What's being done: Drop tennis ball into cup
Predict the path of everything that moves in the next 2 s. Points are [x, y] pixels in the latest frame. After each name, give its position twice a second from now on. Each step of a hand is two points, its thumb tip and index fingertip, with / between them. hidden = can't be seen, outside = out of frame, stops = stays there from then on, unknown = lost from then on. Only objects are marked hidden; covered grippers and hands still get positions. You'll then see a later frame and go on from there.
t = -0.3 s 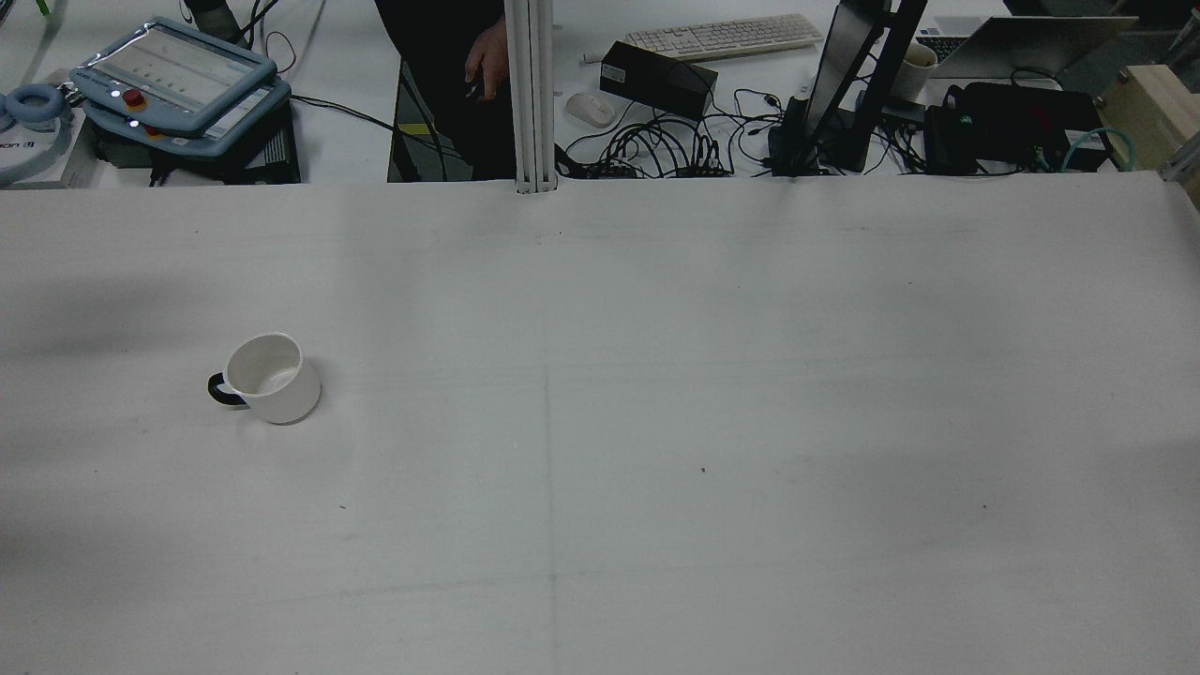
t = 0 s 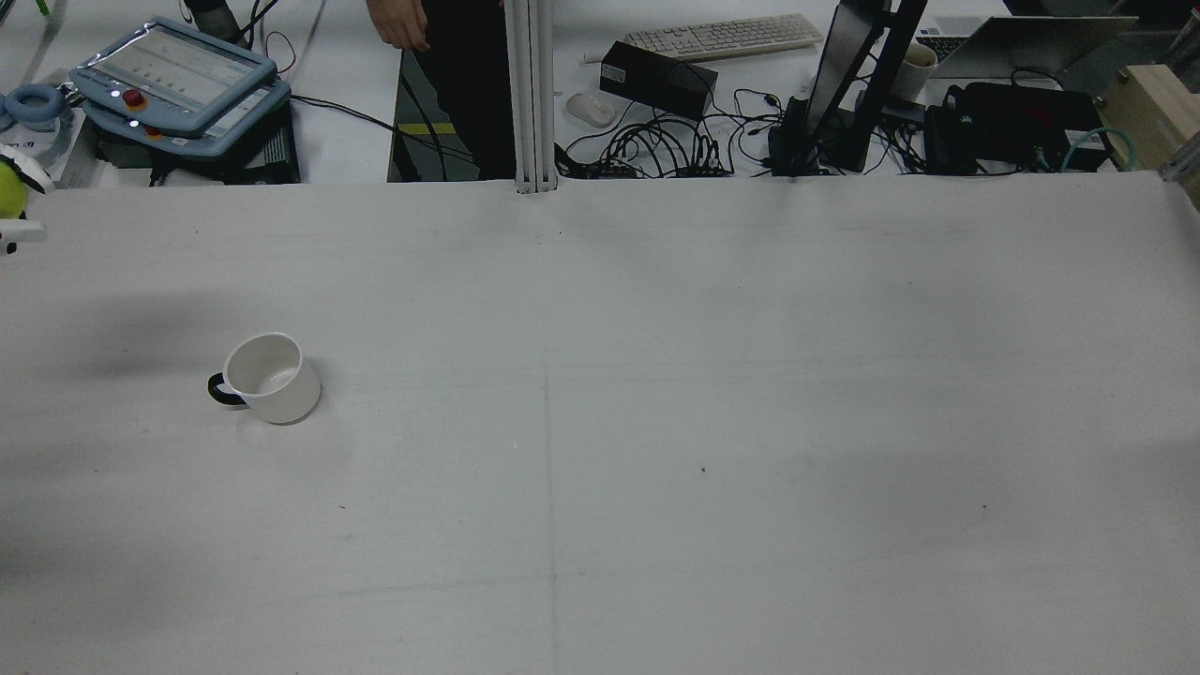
yellow-green tennis ball: [0, 189] [88, 230] [158, 247] [183, 258] [188, 265]
black and white robot hand: [45, 231]/[52, 188] [143, 276]/[156, 230] [213, 297]/[229, 251] [237, 307]/[254, 261] [241, 313]/[257, 268]

